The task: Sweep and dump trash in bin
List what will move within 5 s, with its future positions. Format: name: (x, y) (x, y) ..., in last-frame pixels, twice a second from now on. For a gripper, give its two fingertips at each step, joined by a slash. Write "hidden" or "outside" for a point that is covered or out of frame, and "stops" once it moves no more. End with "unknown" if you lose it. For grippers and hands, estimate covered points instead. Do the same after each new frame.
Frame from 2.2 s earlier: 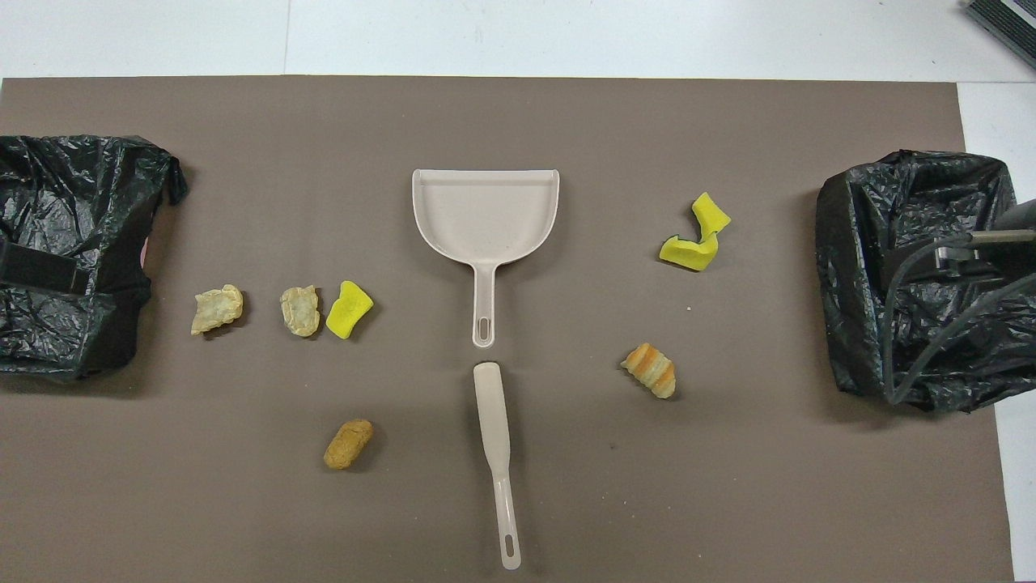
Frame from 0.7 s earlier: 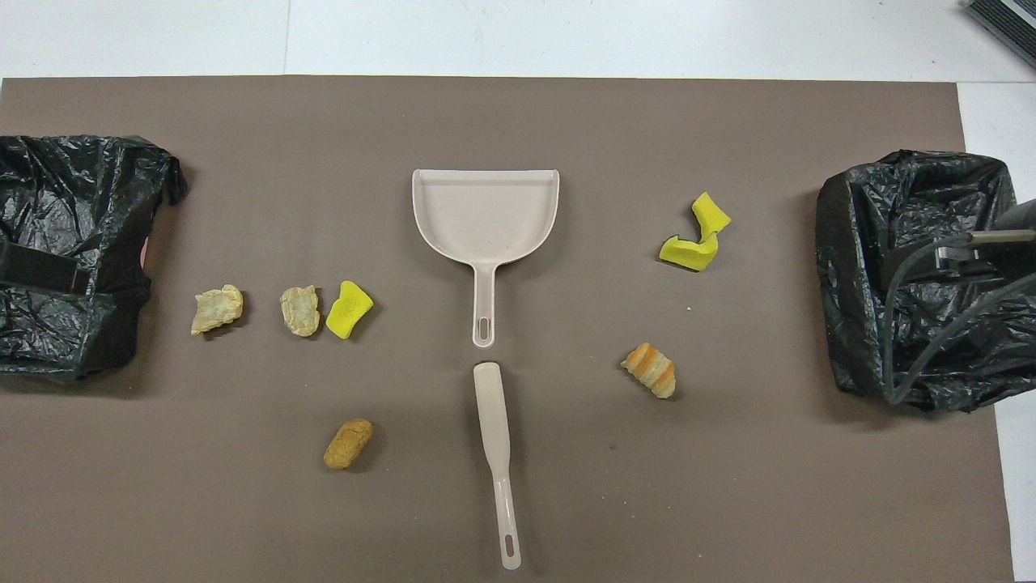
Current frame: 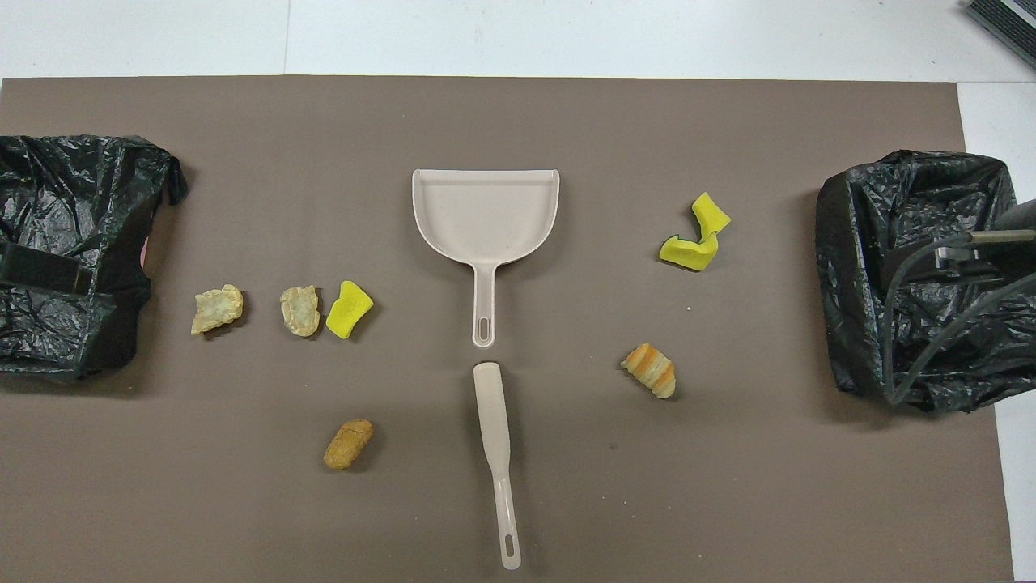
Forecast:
robot's left gripper: (77, 281)/outside (109, 292)/(11, 278) (230, 360)/(138, 340) (383, 430)/(299, 416) (479, 478)/(402, 469) (532, 504)/(466, 500) (530, 505)/(468, 502) (529, 509)/(470, 506) (523, 509)/(476, 507) (515, 511)/(488, 510) (501, 513)/(483, 511)

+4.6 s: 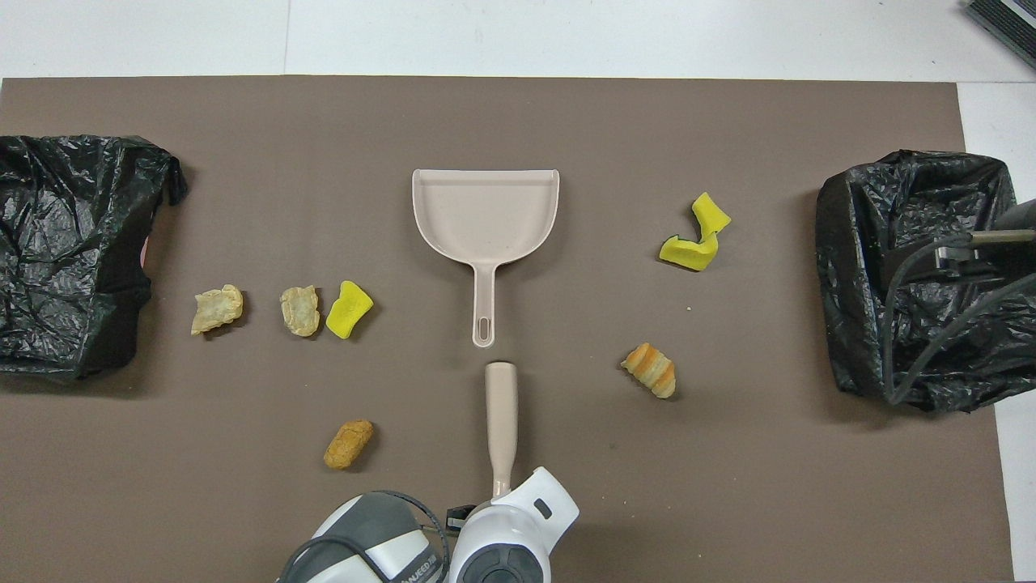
beige hand brush: (502, 465) (486, 468) (415, 444) (337, 417) (241, 382) (176, 374) (168, 380) (208, 380) (246, 386) (246, 414) (280, 476)
jagged pale bread piece: (217, 308) (217, 308) (217, 308) (217, 308) (217, 308) (217, 308) (217, 308) (253, 303) (299, 299) (312, 301) (312, 301)
oval pale food piece: (301, 311) (301, 311) (301, 311) (301, 311) (301, 311) (301, 311) (301, 311) (311, 312) (329, 317) (340, 321) (340, 321)
yellow sponge piece: (348, 308) (348, 308) (348, 308) (348, 308) (348, 308) (348, 308) (348, 308) (356, 313) (371, 323) (384, 330) (384, 330)
robot's left gripper: (512, 512)/(490, 510) (492, 514)/(474, 512) (435, 508)/(415, 507) (347, 465)/(326, 466) (255, 426)/(233, 430) (189, 415)/(167, 421) (185, 425)/(164, 431) (209, 423)/(189, 425) (270, 424)/(250, 424) (255, 461)/(233, 463) (311, 513)/(291, 524)
robot's right gripper: (975, 280)/(886, 279) (975, 280)/(886, 279) (975, 280)/(886, 279) (975, 280)/(886, 279) (973, 281)/(885, 282) (808, 278)/(733, 297) (650, 284)/(583, 294) (554, 301)/(494, 307) (507, 300)/(461, 306) (495, 302)/(472, 305) (502, 297)/(481, 300)

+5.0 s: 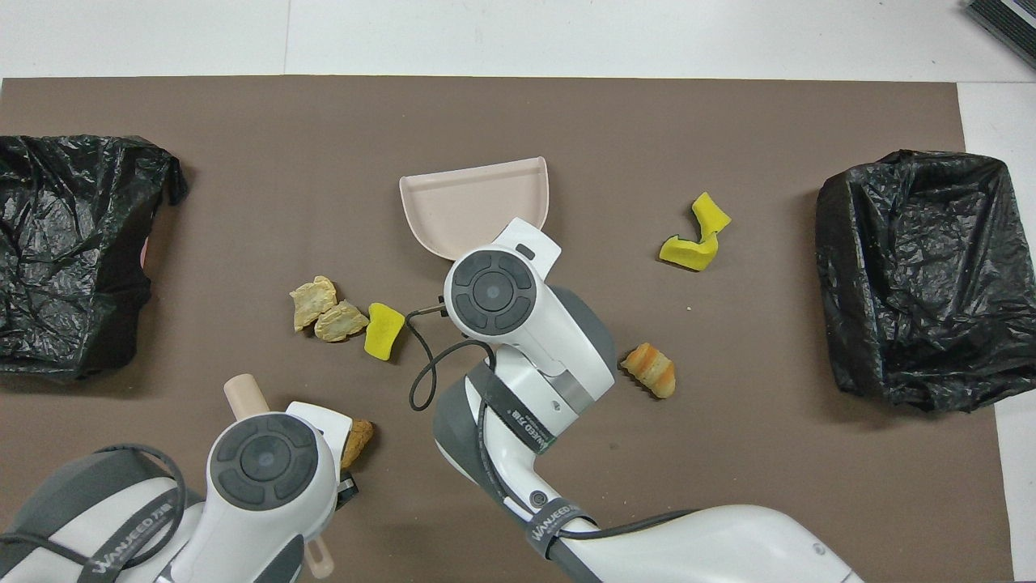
beige dustpan: (481, 232) (532, 215) (546, 264) (563, 292) (548, 307) (537, 314) (526, 321) (513, 330) stops
beige hand brush: (280, 476) (306, 510) (343, 512) (366, 488) (347, 420) (361, 404) (375, 390) (431, 403) (452, 403) (357, 340) (262, 305)
oval pale food piece: (340, 321) (340, 321) (340, 321) (340, 321) (340, 321) (358, 308) (377, 295) (414, 285) stops
yellow sponge piece: (384, 330) (384, 330) (384, 330) (384, 330) (384, 330) (398, 316) (413, 301) (467, 290) (478, 291) (481, 290) (486, 285)
brown nugget: (348, 444) (348, 444) (348, 444) hidden hidden hidden (398, 345) (451, 347) (497, 347) (505, 345) (506, 341)
robot's left gripper: (311, 513)/(291, 524) (352, 548)/(335, 564) (398, 522)/(388, 541) (422, 481)/(418, 500) (404, 417)/(400, 435) (399, 414)/(389, 430) (405, 420)/(390, 430) (451, 447)/(433, 450) (471, 454)/(453, 454) (359, 389)/(340, 388) (242, 345)/(224, 341)
robot's right gripper: (502, 297)/(481, 300) (579, 279)/(558, 290) (618, 293)/(605, 310) (644, 283)/(643, 305) (625, 284)/(628, 306) (613, 284)/(617, 306) (602, 291)/(607, 312) (591, 302)/(595, 323) (582, 308)/(586, 329) (587, 308)/(590, 329) (592, 312)/(592, 333)

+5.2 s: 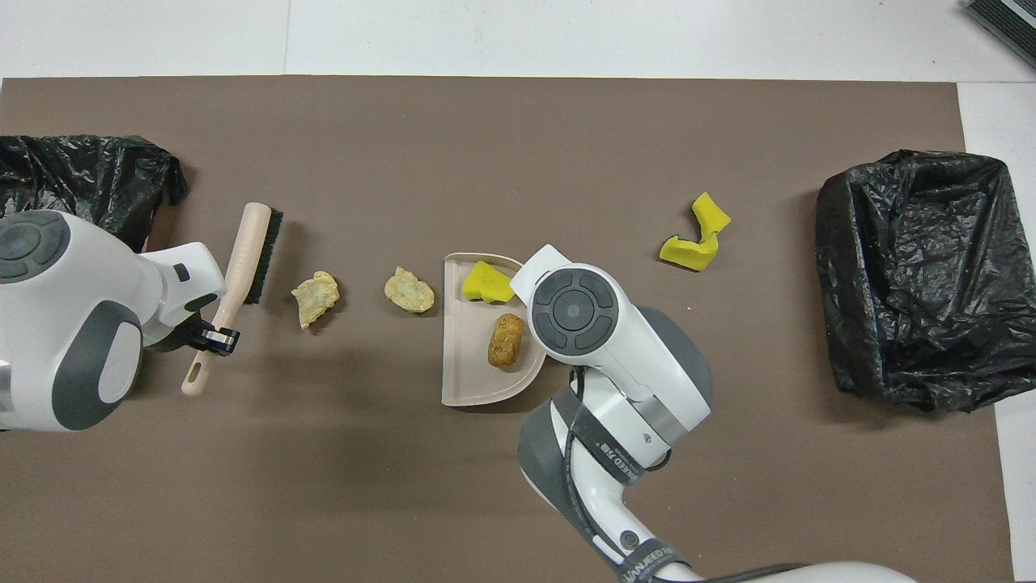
beige dustpan: (510, 330) (499, 333) (481, 337) (490, 328) (536, 303) (614, 273) (732, 247) (891, 243) (981, 243) (1011, 248) (1034, 251)
beige hand brush: (233, 295) (293, 314) (380, 354) (381, 368) (372, 387) (412, 458) (444, 517) stops
jagged pale bread piece: (316, 298) (344, 306) (425, 338) (445, 337) (489, 318) (564, 295) (676, 272) (829, 269) (902, 269) stops
oval pale food piece: (410, 290) (410, 290) (453, 300) (469, 300) (512, 280) (589, 252) (703, 225) (857, 219) (936, 222) (948, 233) (958, 243)
yellow sponge piece: (487, 283) (479, 285) (497, 320) (506, 331) (553, 310) (635, 284) (752, 260) (914, 256) (1000, 256) (1019, 261) (1034, 265)
brown nugget: (507, 340) (494, 341) (472, 356) (471, 356) (515, 335) (596, 310) (714, 286) (872, 284) (946, 288) (948, 296) (950, 303)
robot's left gripper: (221, 346)/(204, 341) (269, 360)/(253, 354) (364, 401)/(349, 392) (381, 417)/(363, 414) (380, 434)/(360, 436) (424, 516)/(404, 517) (456, 578)/(437, 578) (458, 581)/(439, 581) (455, 580)/(437, 581) (455, 578)/(437, 579) (458, 572)/(433, 573)
robot's right gripper: (590, 314)/(591, 335) (581, 321)/(581, 342) (565, 326)/(563, 347) (571, 318)/(570, 339) (615, 286)/(616, 307) (708, 251)/(710, 274) (832, 222)/(834, 245) (1005, 211)/(1007, 237) outside outside outside

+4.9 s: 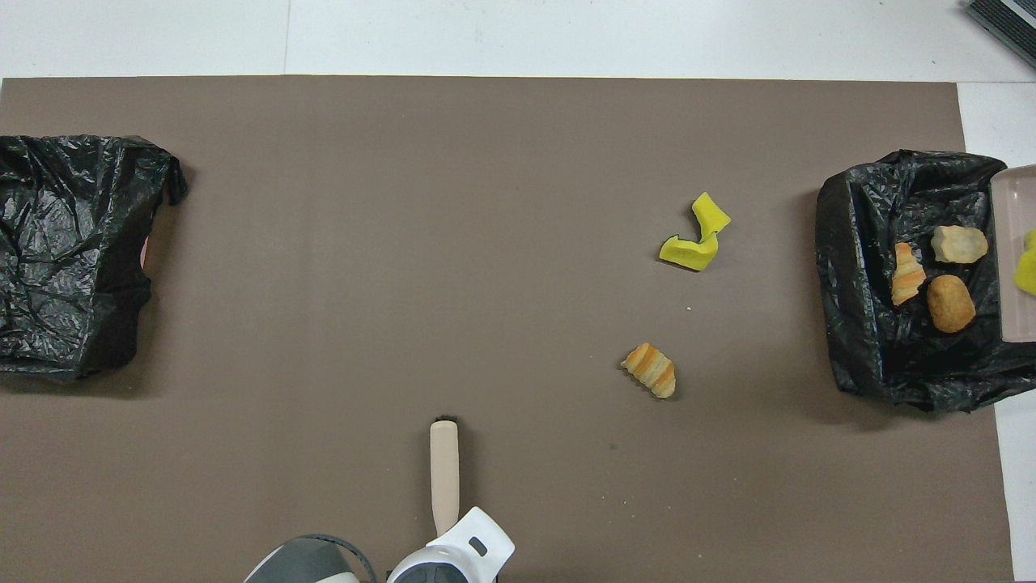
beige dustpan: (1034, 251) (1034, 252) (1034, 256) (1034, 254) (1034, 251) (1034, 251) (1034, 250) (1022, 257) (1029, 259) (984, 248) (904, 230)
yellow sponge piece: (1034, 264) (1034, 270) (1034, 282) (1034, 279) (1034, 276) (993, 269) (976, 267) (921, 265) (905, 293) (906, 308) (906, 308)
robot's left gripper: (457, 574)/(435, 575) (482, 519)/(423, 520) (422, 415)/(348, 409) (295, 338)/(212, 320) (178, 308)/(82, 285) (145, 280)/(47, 261) (126, 277)/(26, 261) (113, 286)/(13, 271) stops
robot's right gripper: outside outside outside outside outside outside outside outside outside outside (1029, 276)/(1011, 300)

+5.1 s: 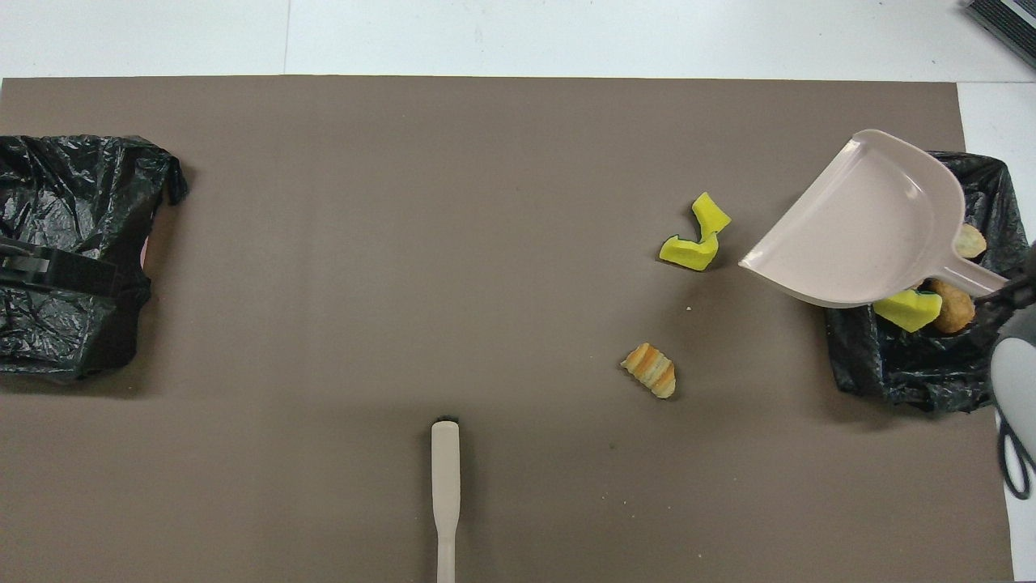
beige dustpan: (882, 228) (769, 227) (640, 236) (541, 247) (478, 250) stops
robot's left gripper: (108, 284)/(8, 270) (108, 284)/(8, 270) (108, 284)/(8, 270) (108, 284)/(8, 270) (108, 284)/(8, 270) (108, 284)/(8, 270) (114, 287)/(14, 272) (206, 292)/(110, 269) (395, 307)/(315, 287) (504, 322)/(438, 307) (514, 317)/(455, 306)
robot's right gripper: (1004, 281)/(983, 304) (848, 307)/(822, 318) (662, 303)/(638, 307) (539, 324)/(516, 325) (491, 314)/(465, 314) (509, 307)/(446, 311) (511, 365)/(443, 366) (486, 468)/(418, 468) (479, 539)/(416, 538) (471, 553)/(428, 551) (465, 562)/(448, 562)

